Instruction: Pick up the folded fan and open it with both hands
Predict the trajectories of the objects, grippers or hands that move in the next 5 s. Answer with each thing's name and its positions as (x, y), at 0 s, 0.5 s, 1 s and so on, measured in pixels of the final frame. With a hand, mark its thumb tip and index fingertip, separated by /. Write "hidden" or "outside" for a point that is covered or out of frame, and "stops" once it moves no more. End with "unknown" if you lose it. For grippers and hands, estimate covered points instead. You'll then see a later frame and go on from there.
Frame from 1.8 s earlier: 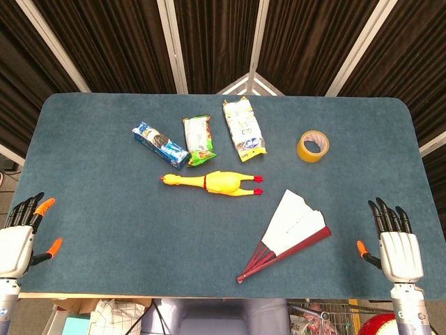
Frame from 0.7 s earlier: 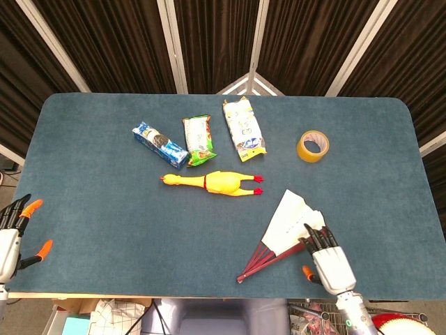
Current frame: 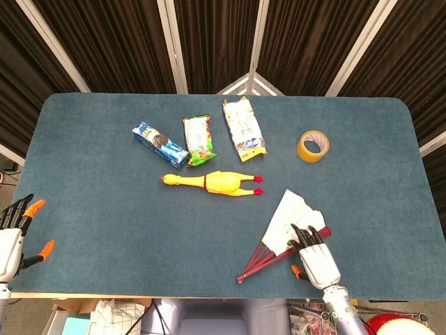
white folding fan with dark red ribs: (288, 232) (288, 232) (288, 232) (288, 233) (291, 234) (293, 226) (292, 206) (262, 191) (217, 199) (187, 216) (175, 221)
left robot hand: (53, 241)/(44, 200) (55, 241)/(46, 200) (56, 240)/(47, 200) (56, 240)/(47, 200) (57, 240)/(49, 200) (57, 240)/(49, 200) (60, 239)/(52, 200) (70, 237)/(64, 199) (84, 232)/(79, 193) (102, 228)/(98, 186) (117, 227)/(117, 184)
right robot hand: (293, 265)/(289, 243) (292, 263)/(289, 244) (289, 262)/(287, 247) (287, 260)/(286, 250) (288, 258)/(289, 249) (290, 240)/(293, 234) (289, 218)/(292, 212) (260, 202)/(262, 195) (215, 210)/(214, 201) (187, 228)/(186, 218) (178, 234)/(177, 224)

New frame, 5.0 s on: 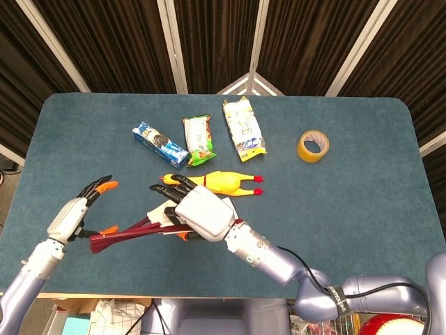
white folding fan with dark red ribs: (175, 221) (171, 224) (166, 227) (166, 226) (168, 224) (170, 224) (174, 222) (184, 209) (199, 192) (214, 175) (226, 163)
left robot hand: (117, 227)/(117, 184) (128, 224)/(128, 175) (138, 227)/(146, 175) (142, 234)/(160, 188) (143, 233)/(163, 197) (146, 230)/(163, 203) (147, 225)/(160, 207) (141, 213)/(150, 201) (138, 199)/(141, 189) (135, 195)/(137, 187) (133, 188)/(134, 180)
right robot hand: (178, 234)/(177, 224) (174, 237)/(173, 227) (173, 240)/(171, 230) (177, 238)/(176, 228) (180, 236)/(179, 226) (182, 235)/(181, 226) (187, 233)/(186, 223) (202, 221)/(201, 210) (229, 201)/(229, 191) (256, 186)/(256, 175) (276, 179)/(278, 170)

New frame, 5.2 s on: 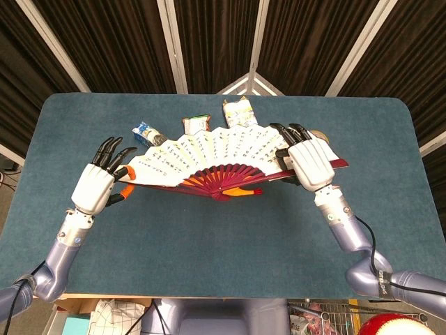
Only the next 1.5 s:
white folding fan with dark red ribs: (229, 160) (240, 173) (250, 172) (244, 184)
left robot hand: (132, 186)/(133, 178) (135, 182)/(135, 148) (130, 189)/(127, 153) (93, 216)/(87, 179)
right robot hand: (282, 179)/(284, 170) (291, 186)/(275, 149) (304, 191)/(284, 144) (332, 188)/(318, 143)

